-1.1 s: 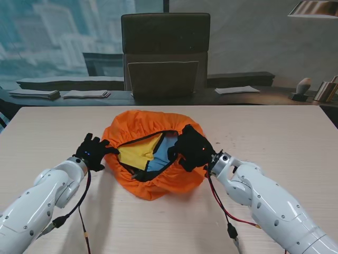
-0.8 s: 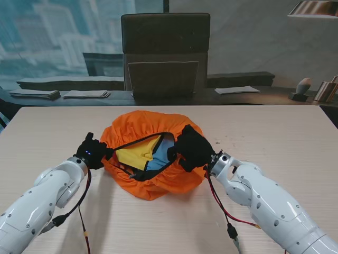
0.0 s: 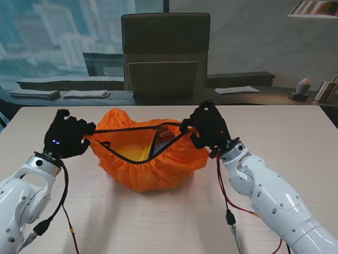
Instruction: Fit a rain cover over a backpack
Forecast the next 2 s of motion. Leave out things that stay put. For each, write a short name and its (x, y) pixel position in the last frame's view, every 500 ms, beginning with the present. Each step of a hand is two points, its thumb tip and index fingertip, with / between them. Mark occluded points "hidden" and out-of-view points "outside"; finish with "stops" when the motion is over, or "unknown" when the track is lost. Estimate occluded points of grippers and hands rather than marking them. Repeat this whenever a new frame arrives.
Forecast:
orange rain cover: (149, 151) (145, 157) (144, 161) stops
yellow and blue backpack: (148, 152) (145, 157) (144, 159) stops
left hand: (89, 141)/(94, 130) (93, 140)/(98, 129) (99, 153)/(101, 142) (121, 153)/(121, 123) (142, 155)/(142, 128)
right hand: (191, 135)/(183, 131) (187, 129)/(180, 123) (186, 140)/(179, 134) (175, 148)/(172, 119) (181, 154)/(180, 130)

